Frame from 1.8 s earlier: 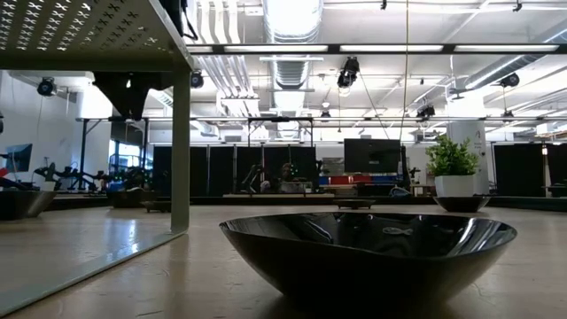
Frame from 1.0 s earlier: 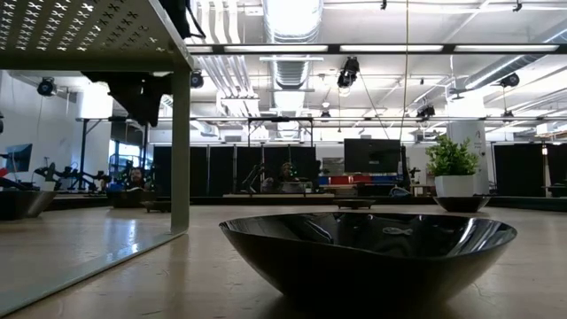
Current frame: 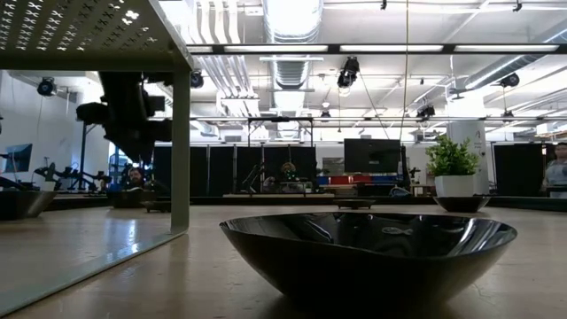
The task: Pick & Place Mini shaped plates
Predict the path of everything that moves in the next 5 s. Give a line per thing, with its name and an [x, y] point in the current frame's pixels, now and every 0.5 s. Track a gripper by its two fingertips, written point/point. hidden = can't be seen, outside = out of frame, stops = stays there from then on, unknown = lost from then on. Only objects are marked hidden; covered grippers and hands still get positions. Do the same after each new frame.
small black plate: [131, 198] [131, 198] [131, 198] [131, 198] [123, 199] [138, 179] [149, 128] [158, 74] hidden hidden hidden
robot's left gripper: [135, 150]/[145, 152] [130, 169]/[140, 171] [134, 170]/[143, 172] [129, 183]/[139, 186] [133, 187]/[134, 187] [147, 169]/[147, 169] [159, 111]/[159, 111] [145, 39]/[145, 39] outside outside outside

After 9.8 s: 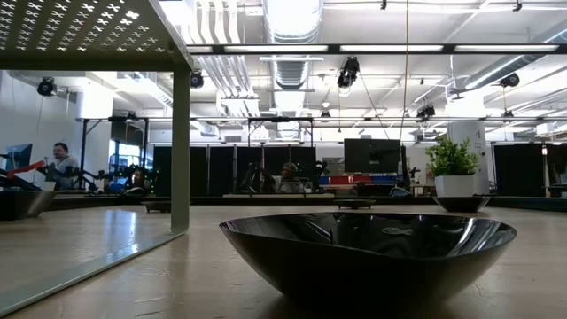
robot's right gripper: outside outside outside outside outside outside outside outside outside [419, 41]/[418, 44] [425, 118]/[428, 119]

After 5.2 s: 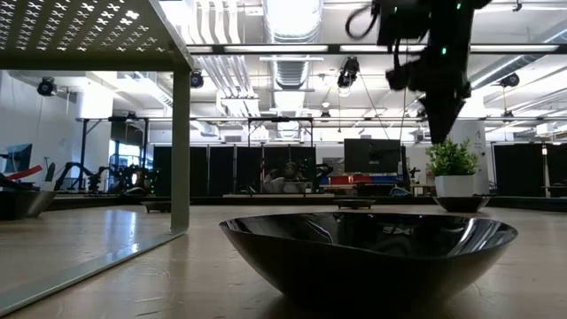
small black plate: [462, 204] [462, 204] [462, 204] [457, 200] [431, 181] [400, 168] [344, 179] [289, 190] [258, 202] [251, 203] [250, 205]
robot's right gripper: [436, 143]/[439, 142] [444, 182]/[447, 179] [448, 204]/[451, 200] [449, 203]/[450, 201] [450, 195]/[450, 195] [396, 154]/[396, 154] [339, 149]/[339, 149] [304, 186]/[304, 186] [274, 198]/[274, 198] [269, 194]/[268, 193] [275, 188]/[267, 180]

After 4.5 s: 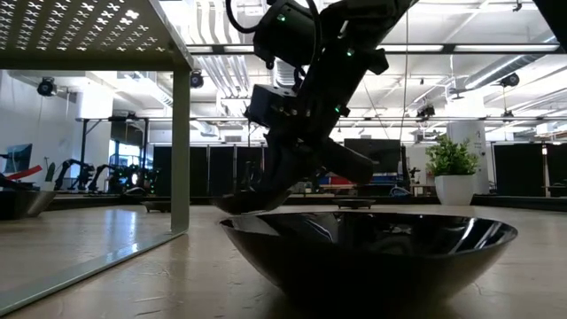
robot's left gripper: outside outside outside [193, 30]/[194, 30] [241, 103]/[243, 101] [232, 148]/[234, 148] [232, 160]/[234, 159] [234, 179]/[236, 179] [229, 198]/[231, 199] [232, 190]/[234, 190] [229, 194]/[231, 194]
robot's right gripper: [269, 194]/[268, 193] [275, 188]/[267, 180] [312, 92]/[305, 90] [369, 6]/[362, 8] outside outside stops

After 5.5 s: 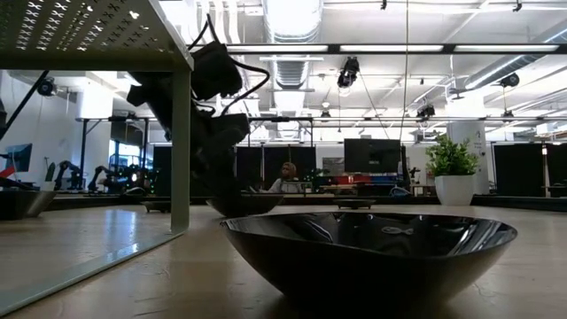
small black plate: [245, 206] [246, 206] [246, 207] [246, 180] [246, 135] [246, 89] hidden hidden hidden hidden hidden
robot's left gripper: [234, 197]/[237, 196] [234, 198]/[237, 197] [234, 198]/[237, 197] [237, 196]/[237, 196] [254, 166]/[254, 166] [253, 96]/[253, 96] [218, 12]/[218, 12] outside outside outside outside

